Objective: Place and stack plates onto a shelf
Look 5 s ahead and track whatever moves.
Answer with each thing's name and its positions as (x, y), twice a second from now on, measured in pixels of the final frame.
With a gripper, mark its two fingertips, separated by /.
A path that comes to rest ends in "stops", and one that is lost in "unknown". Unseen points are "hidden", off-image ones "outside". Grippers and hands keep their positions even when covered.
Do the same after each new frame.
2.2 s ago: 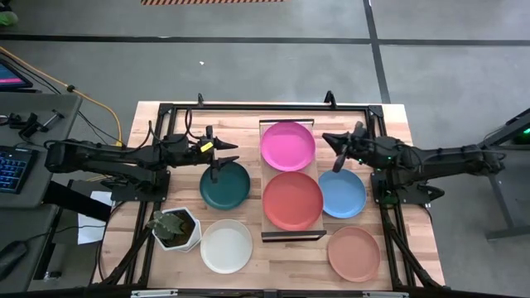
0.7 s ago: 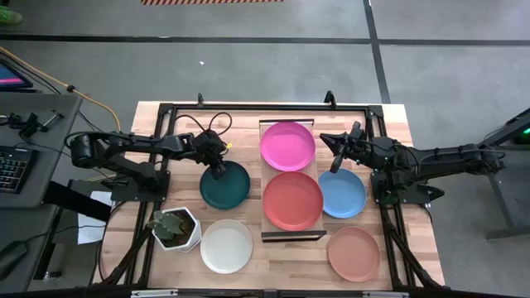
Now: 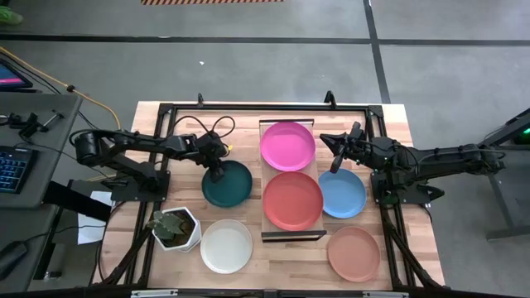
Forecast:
dark green plate: (227, 184) (229, 180) (226, 148) (238, 132) (263, 130) (280, 137) (285, 140) (287, 142) stops
robot's left gripper: (222, 164)/(224, 168) (222, 158)/(222, 158) (210, 132)/(210, 132) (212, 114)/(212, 114) (244, 107)/(244, 107) (270, 110)/(270, 110) (276, 119)/(276, 119) (275, 118)/(277, 121) (275, 116)/(277, 122) (270, 100)/(273, 107) (262, 114)/(264, 122)

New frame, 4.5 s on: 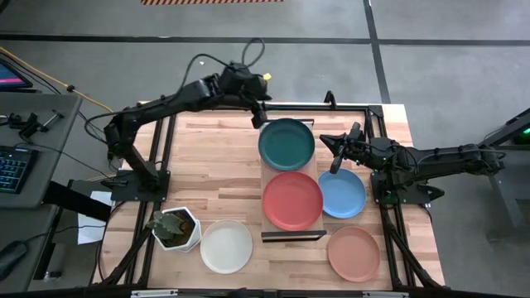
robot's left gripper: (270, 100)/(273, 107) (262, 114)/(264, 122) (242, 132)/(243, 140) (237, 137)/(238, 145) (239, 130)/(242, 138) (253, 132)/(256, 139) (259, 135)/(261, 143) (260, 136)/(262, 144) (256, 132)/(258, 140) (243, 138)/(243, 146) (237, 141)/(237, 149)
robot's right gripper: (320, 137)/(320, 137) (312, 136)/(312, 136) (309, 124)/(309, 124) (304, 126)/(304, 126) (304, 123)/(304, 123) (304, 124)/(304, 124) (303, 124)/(303, 124) (303, 124)/(303, 124) (304, 125)/(304, 125) (317, 131)/(317, 131) (330, 146)/(330, 146)

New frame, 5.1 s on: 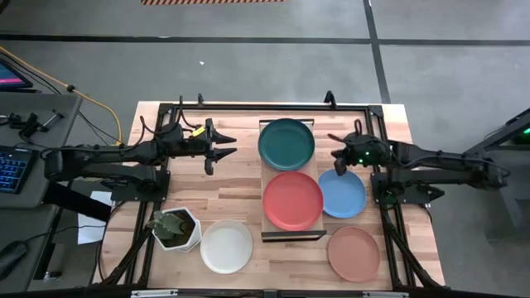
blue plate: (341, 193) (341, 193) (341, 193) (341, 193) (341, 193) (341, 193) (341, 193) (340, 191) (336, 185) (342, 158) (338, 129)
robot's right gripper: (331, 153)/(331, 153) (337, 173)/(337, 173) (338, 174)/(338, 174) (334, 175)/(334, 175) (348, 174)/(348, 174) (346, 173)/(347, 173) (348, 175)/(354, 172) (350, 177)/(354, 174) (354, 175)/(354, 175) (364, 149)/(364, 149) (368, 111)/(368, 111)

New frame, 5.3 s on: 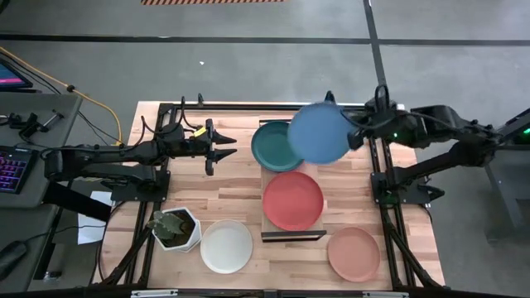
blue plate: (320, 133) (295, 182) (297, 193) (296, 197) stops
robot's right gripper: (349, 119)/(349, 119) (316, 159)/(316, 159) (315, 170)/(315, 170) (314, 172)/(315, 172) (312, 176)/(313, 174) (312, 185)/(316, 174) (333, 167)/(341, 157) (322, 171)/(327, 162) (313, 156)/(317, 145) (312, 152)/(316, 141) (312, 151)/(316, 140)

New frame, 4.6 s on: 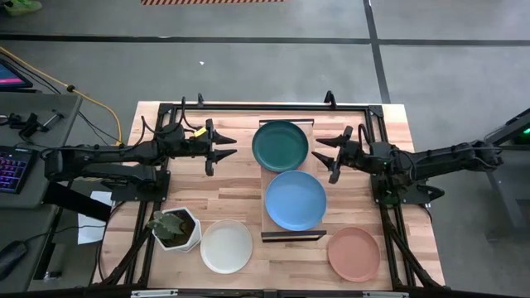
white plate: (226, 246) (226, 246) (226, 246) (226, 246) (226, 246) (226, 246) (226, 247) (226, 247) (226, 245) (223, 236) (222, 199)
cactus in white pot: (176, 229) (176, 229) (176, 229) (176, 229) (176, 229) (176, 229) (176, 229) (176, 229) (176, 229) (171, 226) (164, 221)
robot's left gripper: (237, 142)/(237, 150) (237, 142)/(237, 150) (237, 144)/(237, 152) (238, 186)/(235, 194) (231, 212)/(229, 219) (230, 211)/(228, 218) (229, 210)/(227, 218) (233, 217)/(230, 224) (231, 217)/(228, 225) (227, 218)/(226, 218) (231, 182)/(231, 182)

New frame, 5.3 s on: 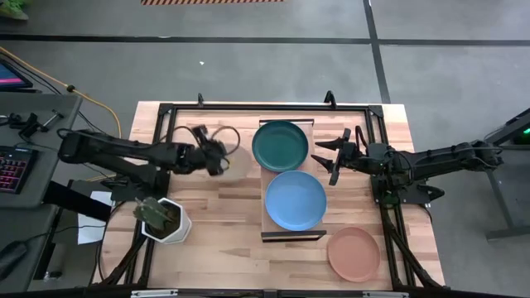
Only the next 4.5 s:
white plate: (228, 163) (234, 106) (254, 121) (274, 136) (284, 142) (284, 143) (282, 143) stops
robot's left gripper: (221, 143)/(221, 143) (209, 91)/(209, 91) (246, 92)/(246, 92) (267, 112)/(267, 112) (272, 119)/(272, 119) (273, 120)/(273, 120) (269, 122)/(270, 123) (269, 122)/(270, 124) (264, 112)/(267, 119) (247, 121)/(249, 129)
robot's right gripper: (311, 155)/(315, 144) (312, 151)/(316, 141) (312, 148)/(316, 138) (316, 144)/(320, 134) stops

